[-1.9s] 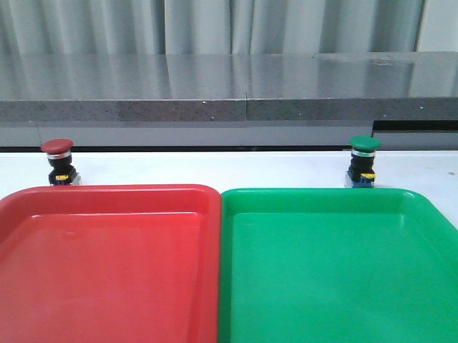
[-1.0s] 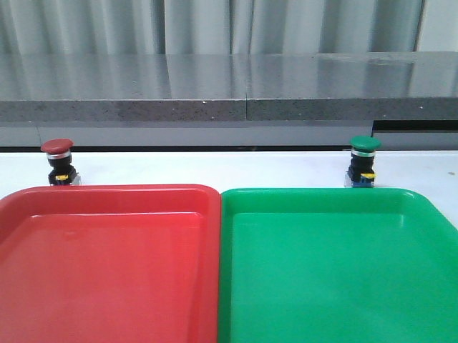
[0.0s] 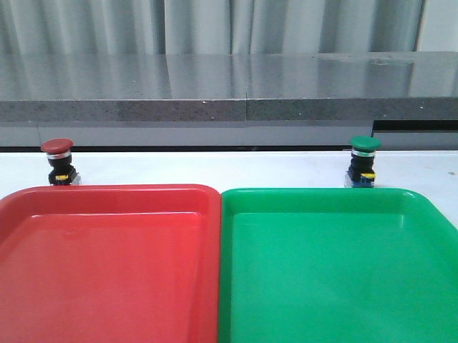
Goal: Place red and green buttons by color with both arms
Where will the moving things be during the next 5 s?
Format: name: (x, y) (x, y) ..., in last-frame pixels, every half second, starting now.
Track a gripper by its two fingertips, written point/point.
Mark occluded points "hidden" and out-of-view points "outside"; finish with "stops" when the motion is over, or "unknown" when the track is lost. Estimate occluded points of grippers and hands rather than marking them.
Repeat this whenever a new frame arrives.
red push button: (61, 165) (61, 165) (61, 165) (61, 165) (61, 165) (59, 155) (52, 128) (59, 130) (64, 159) (69, 189) (75, 214)
robot's left gripper: outside outside (14, 107)/(68, 94) (62, 155)/(107, 152) (70, 190)/(114, 187) (83, 188)/(103, 186) (74, 148)/(96, 146) (76, 162)/(100, 158) (105, 187)/(129, 182) (96, 218)/(122, 214) (103, 234)/(128, 230)

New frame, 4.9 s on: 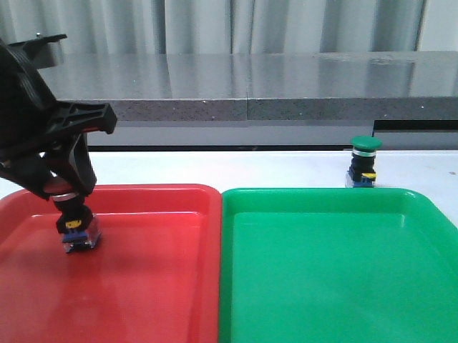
red push button: (72, 214) (83, 214) (90, 214) stops
robot's left gripper: (98, 230)/(123, 226) (115, 234)/(139, 230) (104, 243)/(151, 236) (72, 164)/(119, 155) outside/(46, 87) outside outside outside outside outside outside

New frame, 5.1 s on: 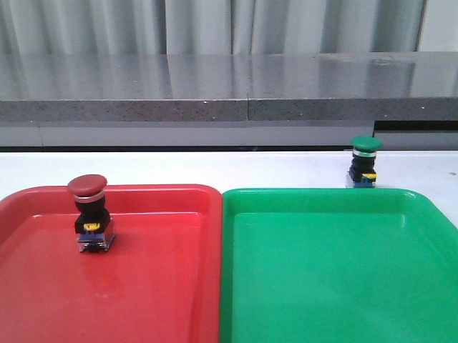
robot's right gripper: outside outside outside outside outside outside outside outside (419, 31)/outside (355, 93)/(400, 99) (345, 146)/(387, 150)

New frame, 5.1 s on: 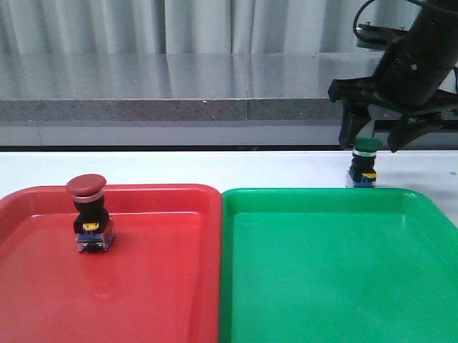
green push button: (363, 164) (364, 144) (361, 118) (357, 184) (350, 207) stops
robot's right gripper: (346, 146)/(384, 150) (350, 122)/(376, 125) (340, 89)/(370, 93) (338, 153)/(370, 156) (329, 183)/(361, 185) (325, 189)/(364, 192) (315, 147)/(363, 152) (354, 33)/(403, 37) outside outside outside

